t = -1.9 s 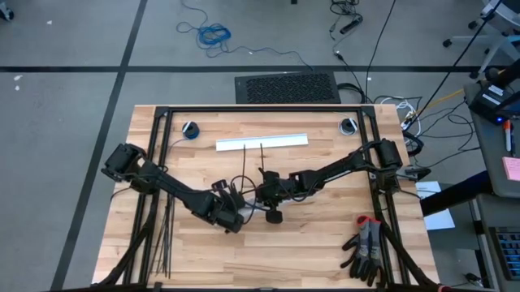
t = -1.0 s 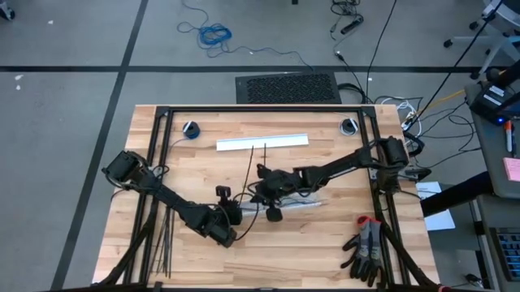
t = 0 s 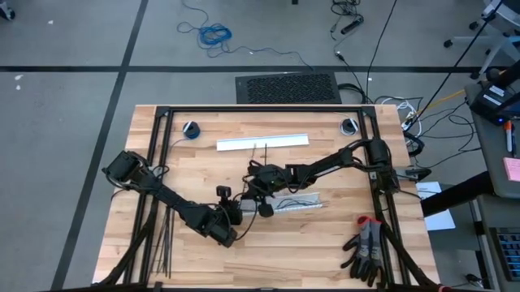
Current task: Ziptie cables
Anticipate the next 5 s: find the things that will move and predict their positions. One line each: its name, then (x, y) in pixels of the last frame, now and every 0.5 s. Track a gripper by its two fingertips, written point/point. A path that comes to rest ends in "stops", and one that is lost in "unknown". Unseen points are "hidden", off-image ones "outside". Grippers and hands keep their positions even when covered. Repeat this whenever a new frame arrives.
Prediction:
robot's right gripper: (240, 198)/(240, 198) (238, 199)/(238, 199) (248, 195)/(248, 195) (244, 206)/(244, 206) (240, 204)/(240, 204) (238, 202)/(238, 202) (243, 192)/(243, 192) (243, 193)/(243, 193) (251, 203)/(251, 203) (240, 204)/(238, 200) (239, 200)/(239, 200)

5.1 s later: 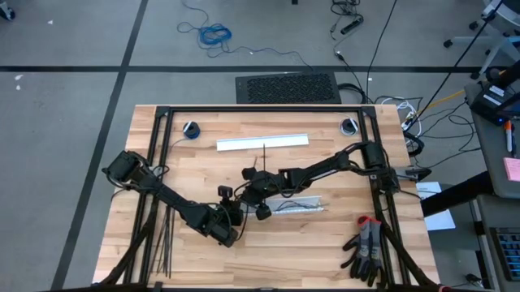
robot's right gripper: (238, 200)/(238, 200) (241, 203)/(241, 203) (244, 202)/(244, 202) (252, 181)/(252, 181) (284, 183)/(284, 183) (254, 206)/(254, 206) (243, 207)/(243, 207) (243, 200)/(243, 200) (240, 201)/(240, 201) (241, 198)/(241, 198) (244, 202)/(244, 202)

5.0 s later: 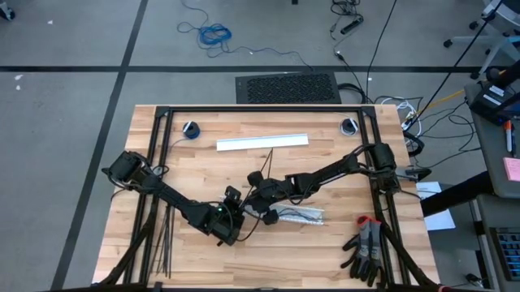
robot's left gripper: (239, 203)/(239, 203) (239, 203)/(239, 203) (241, 203)/(241, 203) (241, 203)/(240, 203) (240, 203)/(240, 203) (241, 202)/(240, 202) (241, 201)/(241, 202) (246, 192)/(246, 193) (247, 199)/(247, 199) (248, 203)/(248, 204) (249, 204)/(249, 206)
robot's right gripper: (244, 202)/(244, 202) (243, 193)/(243, 193) (244, 197)/(244, 197) (249, 191)/(249, 191) (243, 192)/(243, 192) (241, 197)/(241, 197) (247, 195)/(247, 195) (250, 195)/(250, 195) (251, 195)/(251, 195) (252, 196)/(252, 196) (248, 189)/(248, 182)

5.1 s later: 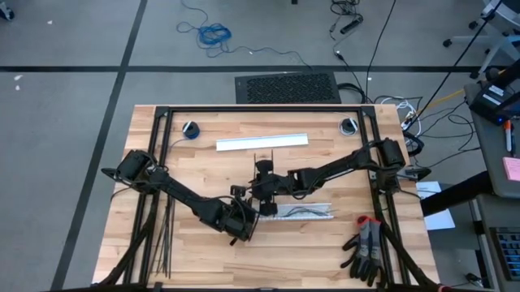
robot's left gripper: (249, 204)/(249, 206) (252, 205)/(251, 209) (249, 194)/(250, 204) (235, 188)/(240, 198) (268, 201)/(271, 211) (276, 204)/(278, 214) (277, 211)/(277, 215) (275, 207)/(276, 212) (276, 209)/(276, 211) (278, 213)/(278, 217) (280, 211)/(280, 215)
robot's right gripper: (249, 192)/(249, 183) (252, 197)/(252, 189) (253, 190)/(253, 183) (282, 206)/(283, 199) (283, 211)/(284, 203) stops

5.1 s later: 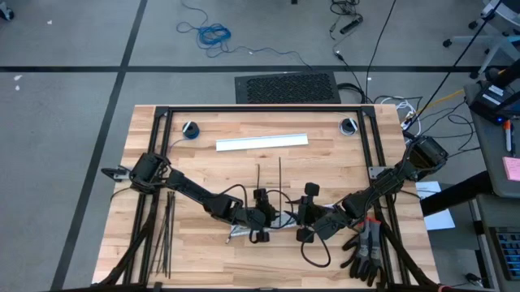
robot's left gripper: (279, 212)/(280, 215) (279, 214)/(279, 215) (282, 211)/(282, 213) (280, 212)/(280, 212) (273, 216)/(273, 216) (272, 211)/(272, 212) (273, 202)/(273, 202) (272, 206)/(272, 206) (271, 210)/(271, 210) stops
robot's right gripper: (285, 210)/(286, 203) (285, 211)/(286, 203) (285, 211)/(286, 203) (284, 212)/(285, 205) (275, 209)/(275, 209) (275, 211)/(275, 211) (275, 212)/(275, 212) (274, 205)/(274, 205) stops

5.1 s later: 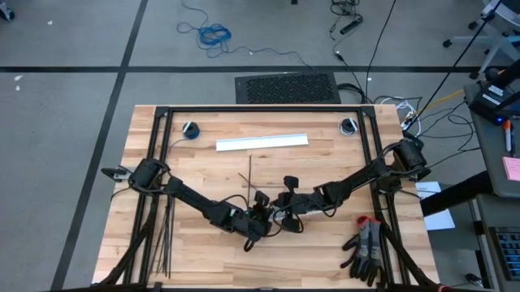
robot's left gripper: (270, 216)/(270, 216) (269, 218)/(269, 218) (269, 218)/(269, 218) (269, 219)/(269, 219) (269, 219)/(269, 219) (270, 219)/(270, 219) (270, 219)/(270, 219) (274, 210)/(274, 210) (281, 201)/(281, 204) (268, 193)/(268, 200) (253, 180)/(257, 187)
robot's right gripper: (273, 203)/(273, 203) (274, 197)/(274, 197) (279, 199)/(279, 199) (274, 208)/(274, 208) (279, 197)/(279, 197) (278, 208)/(278, 208) (273, 208)/(273, 208) (278, 206)/(278, 206) (280, 198)/(280, 194) (290, 194)/(290, 189) (310, 190)/(311, 186)

